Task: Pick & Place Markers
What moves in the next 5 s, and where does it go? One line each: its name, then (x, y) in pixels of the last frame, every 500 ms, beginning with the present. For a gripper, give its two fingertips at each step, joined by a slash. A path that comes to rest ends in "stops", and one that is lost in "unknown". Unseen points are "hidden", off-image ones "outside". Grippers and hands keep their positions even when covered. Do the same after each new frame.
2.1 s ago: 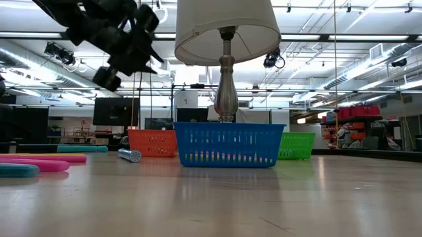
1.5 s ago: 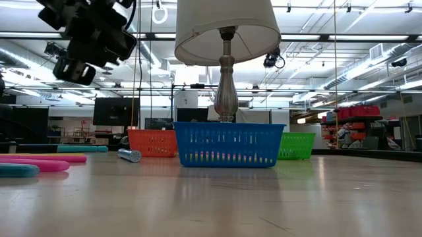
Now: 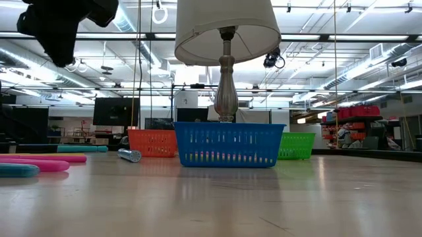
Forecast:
robot's left gripper: (63, 67)/(68, 62) (62, 73)/(68, 68) (62, 79)/(66, 75) (91, 91)/(94, 90) (92, 105)/(96, 104) (88, 117)/(96, 117) (88, 130)/(98, 130) (95, 137)/(106, 138) (99, 132)/(114, 131) (100, 136)/(116, 136) (91, 136)/(105, 138)
robot's right gripper: outside outside outside outside outside outside outside outside/(255, 3) outside/(255, 3) (285, 9)/(283, 17) outside/(291, 8)

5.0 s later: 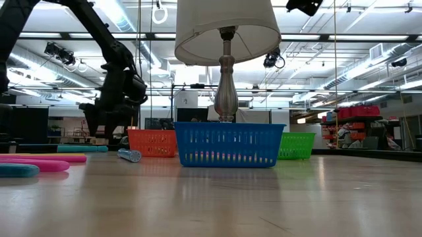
teal marker: (82, 149) (82, 149) (82, 149) (82, 149) (82, 149) (83, 149) (84, 149) (86, 136) (90, 94) (77, 62) (42, 31)
robot's left gripper: (91, 136)/(105, 138) (97, 146)/(112, 149) (92, 142)/(104, 145) (92, 142)/(101, 144) (90, 144)/(99, 146) (92, 148)/(101, 150) (97, 152)/(100, 152) (96, 139)/(100, 139) (99, 99)/(103, 98) (94, 72)/(100, 71) (67, 51)/(73, 50)
robot's right gripper: outside/(291, 8) outside outside outside outside outside outside outside outside outside outside

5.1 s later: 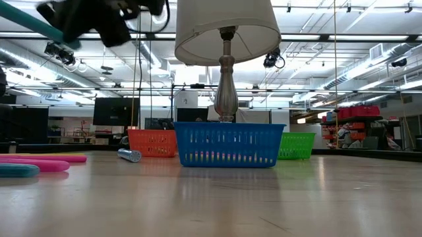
teal marker: (34, 24) (59, 2) hidden hidden hidden hidden hidden hidden hidden (332, 3) (359, 39)
robot's left gripper: (55, 41)/(61, 40) (62, 9)/(68, 2) outside outside outside outside outside outside outside outside outside
robot's right gripper: outside outside outside outside outside outside outside outside outside (331, 6)/(335, 13) (336, 49)/(340, 55)

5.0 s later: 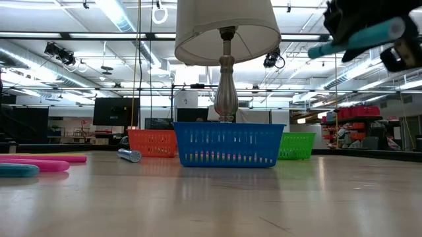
teal marker: (359, 39) (328, 82) (305, 97) (289, 110) (289, 128) (288, 146) (288, 153) stops
robot's right gripper: (336, 49)/(340, 55) (313, 83)/(316, 88) (295, 97)/(297, 101) (282, 110)/(284, 113) (281, 128)/(283, 131) (279, 129)/(285, 136) (279, 126)/(285, 134) (293, 97)/(296, 104) (318, 35)/(316, 47) outside/(329, 4) outside

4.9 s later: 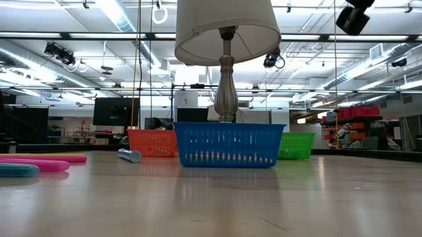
light blue marker: (129, 155) (129, 155) (129, 155) (129, 155) (129, 155) (129, 155) (129, 155) (121, 155) (111, 145) (101, 132) (96, 124)
robot's left gripper: outside (58, 0)/outside (8, 31)/(51, 30) (65, 115)/(104, 110) (101, 142)/(132, 135) (113, 142)/(141, 135) (109, 163)/(139, 158) (102, 163)/(123, 162) (108, 161)/(117, 161) (128, 139)/(138, 137) (69, 136)/(75, 133)

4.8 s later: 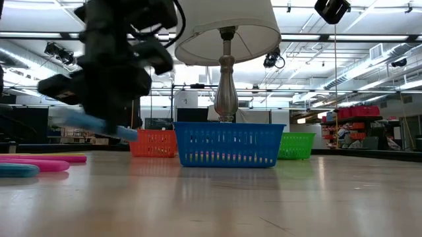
light blue marker: (96, 124) hidden hidden (69, 7) hidden hidden hidden hidden hidden hidden (322, 10)
robot's left gripper: (101, 135)/(110, 132) (10, 128)/(4, 122) outside outside outside outside outside outside outside outside outside

